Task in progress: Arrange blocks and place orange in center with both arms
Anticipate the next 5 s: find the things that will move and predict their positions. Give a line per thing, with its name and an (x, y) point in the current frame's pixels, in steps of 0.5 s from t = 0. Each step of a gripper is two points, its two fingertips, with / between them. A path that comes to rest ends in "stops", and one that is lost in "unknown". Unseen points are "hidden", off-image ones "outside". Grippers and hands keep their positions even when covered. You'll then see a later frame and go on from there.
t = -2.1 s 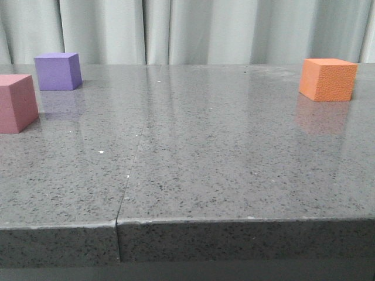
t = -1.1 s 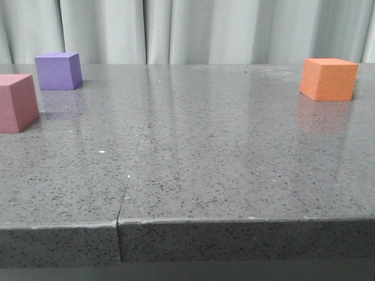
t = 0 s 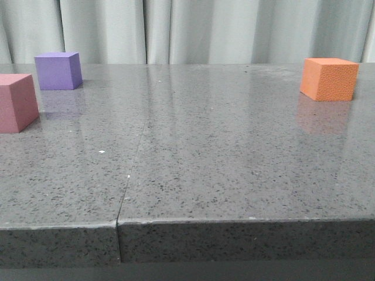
orange block: (329, 79) (329, 79) (329, 79) (329, 79) (329, 76) (257, 52) (205, 56) (200, 76) (196, 84) stops
robot's right gripper: outside (363, 9)/outside (318, 37)/(358, 43) (307, 78)/(344, 84) (308, 83)/(337, 88) (238, 57)/(265, 64) (185, 60)/(214, 71) (182, 84)/(210, 94) (175, 81)/(213, 95) (184, 39)/(218, 52) (229, 14)/(229, 14)

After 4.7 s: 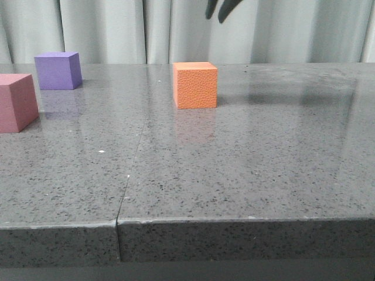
robot's left gripper: outside outside outside outside outside outside outside outside outside (168, 28)/(179, 39) (198, 59)/(212, 72)
robot's right gripper: (205, 21)/(217, 26) (249, 18)/(249, 18) (311, 38)/(311, 38) outside outside stops

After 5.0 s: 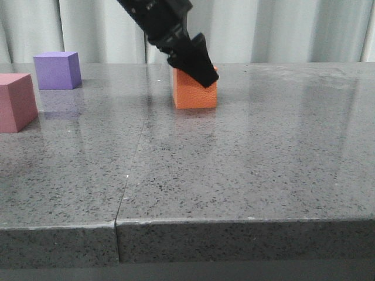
orange block: (195, 85) (195, 85) (192, 81) (116, 56) (40, 31) (34, 71) (34, 81) stops
robot's left gripper: (198, 59)/(212, 72) (199, 73)/(212, 85) (197, 72)/(208, 80) (106, 10)/(130, 15) (37, 23)/(69, 24) (28, 63)/(60, 64) (29, 72)/(61, 73) (24, 60)/(68, 60) (6, 2)/(28, 1) outside outside

